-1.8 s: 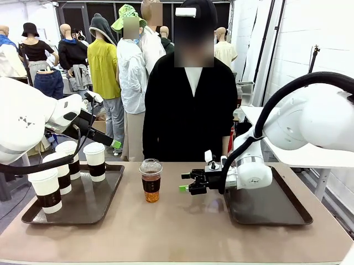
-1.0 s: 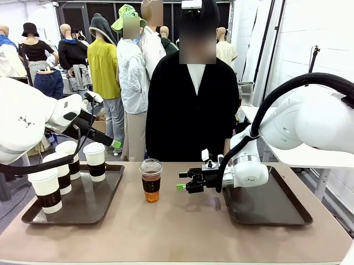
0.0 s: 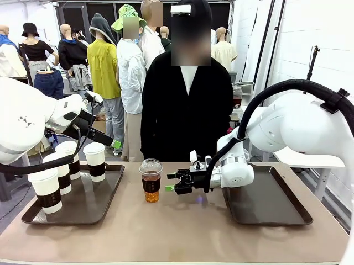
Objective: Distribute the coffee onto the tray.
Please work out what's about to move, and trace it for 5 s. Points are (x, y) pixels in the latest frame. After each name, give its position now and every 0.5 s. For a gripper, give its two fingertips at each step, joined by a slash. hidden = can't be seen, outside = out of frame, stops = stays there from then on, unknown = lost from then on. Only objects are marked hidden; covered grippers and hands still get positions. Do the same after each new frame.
clear plastic cup of iced coffee: (151, 180) (151, 180) (151, 180) (151, 180) (151, 180) (152, 178) (154, 176) (155, 173) (169, 168) (193, 167) (205, 170)
robot's right gripper: (167, 178)/(165, 188) (162, 178)/(160, 189) (158, 178)/(156, 189) (154, 178)/(152, 189) (149, 179)/(148, 189) (146, 180)/(145, 190) (144, 182)/(143, 189) (145, 178)/(144, 185) (161, 169)/(161, 176) (188, 168)/(189, 175) (199, 172)/(200, 179)

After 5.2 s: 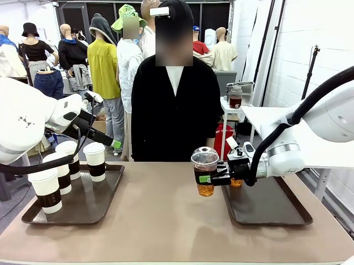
clear plastic cup of iced coffee: (205, 171) (218, 174) (232, 177) (243, 181) (245, 184) (246, 187) stops
robot's right gripper: (198, 173)/(199, 179) (204, 175)/(205, 182) (225, 178)/(227, 186) (235, 182)/(237, 190) (237, 187)/(240, 195) (237, 188)/(240, 196) (237, 189)/(240, 197) (238, 190)/(240, 198) (241, 188)/(245, 199) (247, 188)/(251, 199) (260, 192)/(263, 203)

